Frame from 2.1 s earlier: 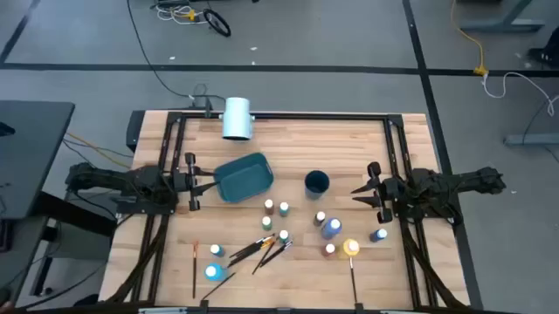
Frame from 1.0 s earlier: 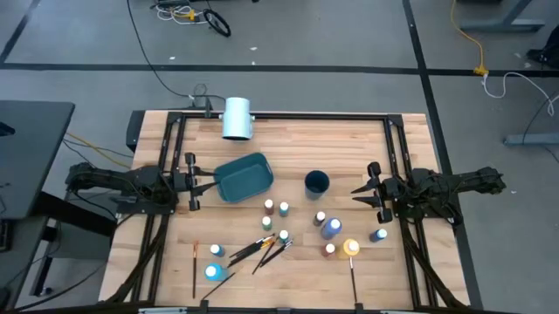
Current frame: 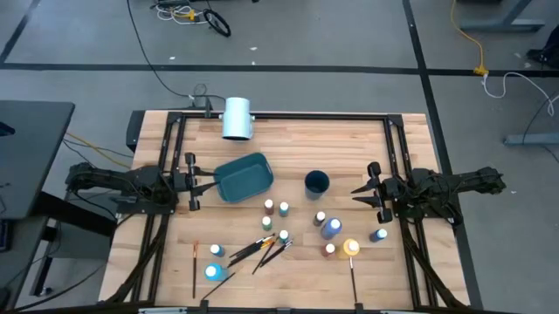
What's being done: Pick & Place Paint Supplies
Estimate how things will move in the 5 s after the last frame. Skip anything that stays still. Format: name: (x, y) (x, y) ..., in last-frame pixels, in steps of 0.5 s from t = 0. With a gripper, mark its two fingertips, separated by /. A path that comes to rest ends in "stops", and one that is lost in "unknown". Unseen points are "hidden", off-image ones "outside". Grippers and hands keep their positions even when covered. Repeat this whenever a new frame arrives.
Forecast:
robot's left gripper: (220, 175)/(220, 183) (220, 175)/(220, 183) (220, 175)/(220, 183) (220, 175)/(220, 182) (218, 175)/(218, 183) (213, 180)/(211, 191) (218, 192)/(212, 206) (209, 237)/(196, 246) (212, 259)/(198, 266) (218, 270)/(204, 277) (222, 271)/(208, 279)
robot's right gripper: (352, 198)/(351, 193) (352, 198)/(351, 193) (352, 198)/(351, 193) (352, 198)/(351, 193) (352, 197)/(351, 192) (365, 186)/(366, 180) (371, 195)/(369, 188) (360, 210)/(356, 200) (357, 210)/(352, 201) (354, 207)/(350, 198) (353, 198)/(352, 189)

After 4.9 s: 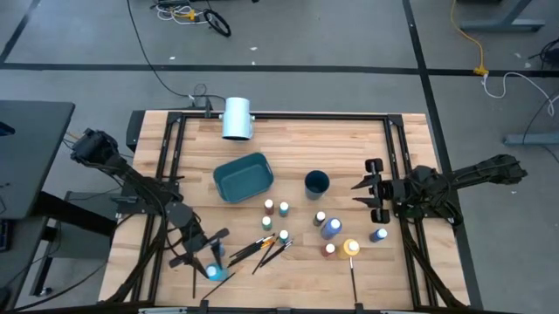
large turquoise paint bottle: (215, 272) (216, 272) (218, 272) (231, 241) (237, 211) (232, 184) (227, 174) stops
robot's left gripper: (222, 270)/(209, 279) (222, 271)/(209, 280) (220, 272)/(212, 277) (226, 259)/(220, 266) (232, 188)/(233, 197) (230, 161)/(234, 168) (224, 160)/(229, 166) (222, 162)/(228, 168) (222, 157)/(230, 166) (224, 145)/(233, 157) (223, 141)/(233, 153)
robot's right gripper: (352, 198)/(351, 189) (353, 198)/(352, 189) (353, 198)/(352, 189) (353, 198)/(352, 189) (354, 198)/(352, 189) (353, 198)/(352, 189) (353, 198)/(352, 189) (355, 196)/(354, 187) (353, 193)/(352, 183) (342, 217)/(338, 208) (333, 225)/(328, 217)

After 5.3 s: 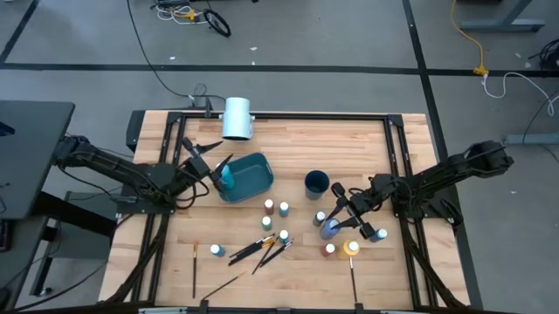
large blue paint bottle: (330, 229) (329, 229) (328, 229) (328, 229) (309, 206) (286, 176) (259, 170) (238, 170) stops
robot's right gripper: (330, 229)/(325, 221) (325, 228)/(320, 220) (329, 235)/(322, 225) (326, 234)/(320, 225) (325, 227)/(321, 220) (303, 172)/(303, 163) (233, 158)/(236, 152) (229, 162)/(232, 156) (228, 165)/(232, 156) (229, 164)/(232, 153) (272, 185)/(272, 174)

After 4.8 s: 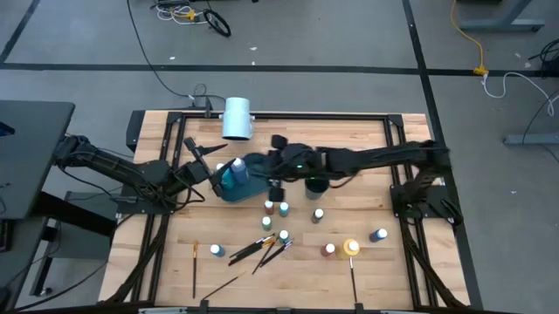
large yellow paint bottle: (348, 249) (348, 249) (348, 249) (348, 249) (348, 249) (348, 249) (347, 250) (334, 236) (303, 201) (273, 167) (257, 160)
small red-brown paint bottle: (328, 250) (328, 250) (328, 250) (328, 250) (328, 250) (328, 250) (328, 250) (324, 250) (315, 250) (306, 250) (304, 249)
robot's left gripper: (228, 145)/(236, 159) (228, 145)/(237, 159) (229, 145)/(237, 159) (228, 145)/(237, 159) (228, 145)/(237, 159) (228, 145)/(237, 159) (228, 145)/(237, 159) (229, 145)/(237, 159) (234, 153)/(240, 169) stops
robot's right gripper: (255, 176)/(256, 164) (290, 206)/(289, 195) (329, 251)/(322, 242) (341, 260)/(332, 252) (348, 265)/(339, 259) (352, 267)/(343, 261) (348, 263)/(340, 257) (340, 257)/(335, 252) (325, 196)/(324, 188) (267, 153)/(270, 147) (249, 149)/(253, 144)

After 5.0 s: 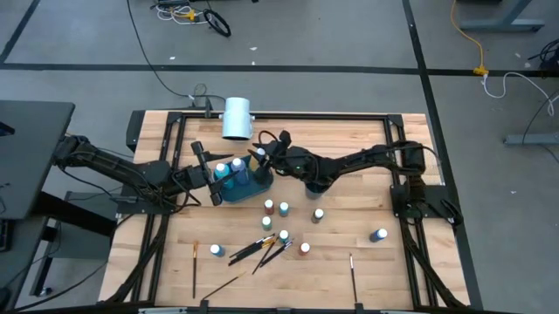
small blue paint bottle: (218, 250) (218, 250) (218, 250) (218, 250) (218, 250) (218, 250) (218, 250) (219, 250) (221, 249) (219, 242) (218, 237)
robot's left gripper: (235, 155)/(240, 170) (235, 155)/(240, 170) (235, 155)/(240, 170) (235, 156)/(240, 171) (242, 182)/(242, 198) (222, 245)/(210, 256) (225, 254)/(214, 264) (226, 254)/(216, 263) (223, 256)/(219, 260) (234, 243)/(231, 248) (243, 230)/(242, 236)
robot's right gripper: (249, 149)/(253, 144) (248, 152)/(252, 147) (242, 153)/(248, 143) (251, 164)/(255, 150) (270, 194)/(271, 179) (271, 200)/(272, 185) (270, 207)/(269, 192) stops

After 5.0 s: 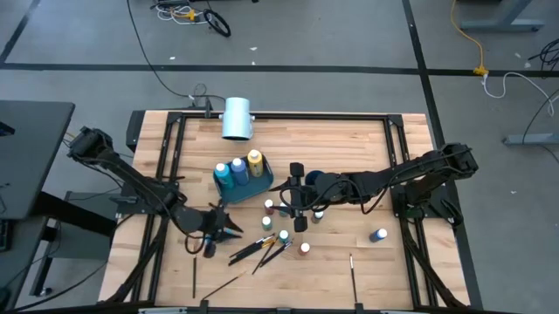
small blue paint bottle: (218, 237) (217, 239) (217, 241) (217, 245) (216, 247) (220, 239) (239, 223) (255, 199) (262, 187) (268, 185) (269, 177)
robot's left gripper: (243, 232)/(242, 237) (219, 233)/(220, 238) (205, 233)/(206, 237) (207, 232)/(208, 239) (204, 247)/(205, 256) (207, 244)/(208, 251) (235, 217)/(235, 225) (250, 183)/(249, 189) (257, 177)/(255, 182) (265, 175)/(262, 179) (270, 170)/(267, 174)
robot's right gripper: (270, 207)/(269, 191) (274, 209)/(272, 194) (273, 208)/(271, 193) (273, 208)/(271, 193) (273, 212)/(271, 197) (273, 214)/(270, 199) (271, 211)/(268, 196) (271, 210)/(268, 195) (269, 191)/(271, 176) (269, 189)/(270, 177) (269, 186)/(270, 178)

